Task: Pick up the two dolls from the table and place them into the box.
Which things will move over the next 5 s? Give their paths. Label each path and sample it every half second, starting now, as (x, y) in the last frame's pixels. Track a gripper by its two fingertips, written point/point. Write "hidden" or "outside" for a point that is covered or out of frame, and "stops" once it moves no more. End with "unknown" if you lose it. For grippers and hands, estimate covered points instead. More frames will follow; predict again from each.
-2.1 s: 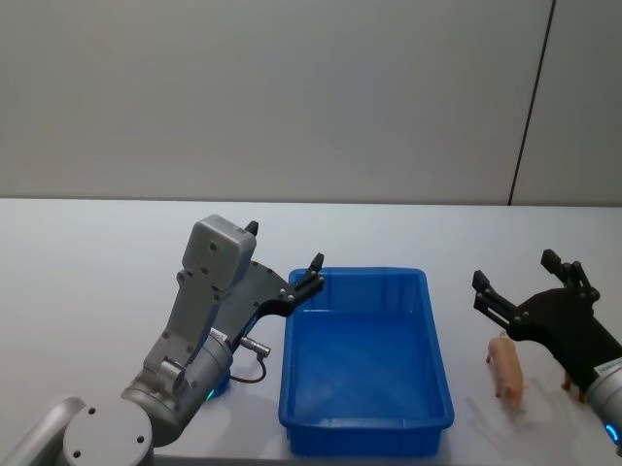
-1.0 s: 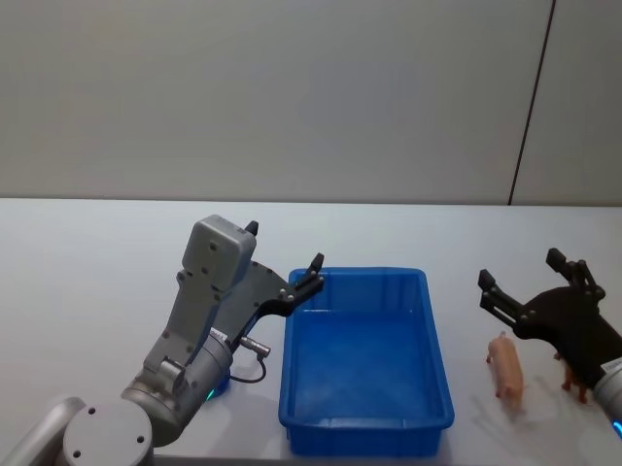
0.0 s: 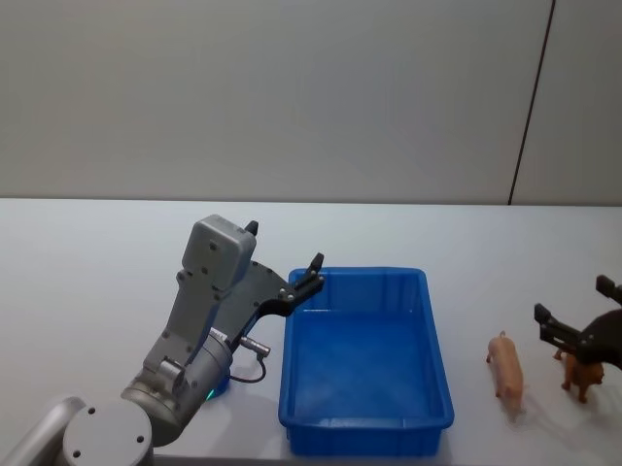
brown toy lion: (580, 364) (580, 364) (580, 364) (582, 363) (582, 354) (563, 320) (504, 283) (427, 285) (391, 326) (355, 368) (340, 384)
robot's right gripper: (535, 314)/(593, 286) (543, 340)/(598, 312) (547, 363)/(601, 335) (557, 370)/(603, 346) (567, 366)/(590, 355) (552, 327)/(575, 316) (490, 283)/(513, 270) (402, 296)/(423, 280) (360, 319)/(405, 286) (404, 314)/(456, 281) (454, 332)/(507, 302)

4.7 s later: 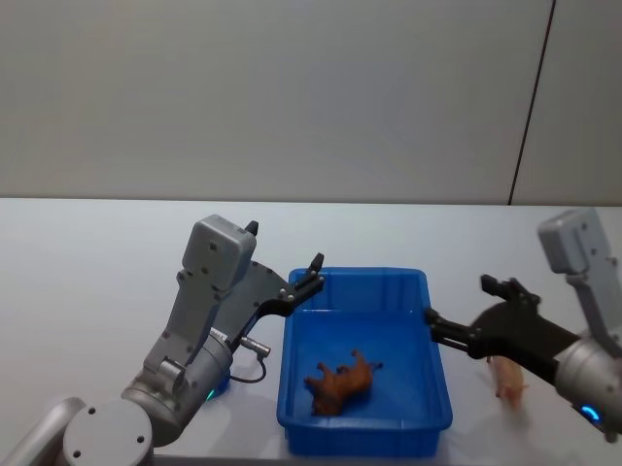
pink toy pig: (506, 370) (506, 370) (506, 370) (506, 370) (505, 369) (500, 340) (454, 356) (409, 372) (392, 372) stops
robot's right gripper: (428, 319)/(481, 287) (467, 347)/(520, 318) (479, 378)/(532, 350) (480, 397)/(531, 371) (486, 393)/(516, 379) (489, 359)/(509, 350) (458, 312)/(478, 302) (389, 315)/(414, 299) (363, 320)/(413, 288) (408, 309)/(460, 274) (438, 312)/(488, 277)

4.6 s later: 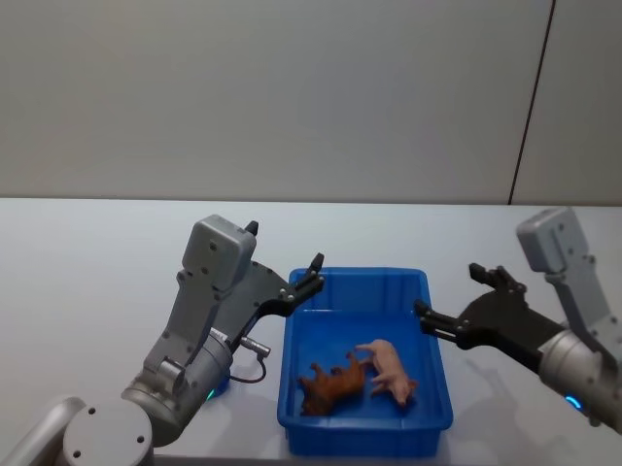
round blue toy: (210, 375) (210, 375) (210, 375) (210, 375) (210, 375) (210, 374) (207, 372) (199, 369) (199, 357) (217, 302) (282, 246)
robot's left gripper: (251, 225)/(313, 255) (240, 239)/(302, 268) (207, 278)/(268, 305) (191, 323)/(248, 349) (186, 351)/(237, 378) (172, 358)/(222, 386) (171, 352)/(220, 380) (180, 355)/(213, 375) (186, 347)/(210, 361) (205, 293)/(225, 305) (272, 237)/(287, 248)
robot's right gripper: (418, 310)/(469, 275) (441, 312)/(491, 277) (448, 313)/(498, 277) stops

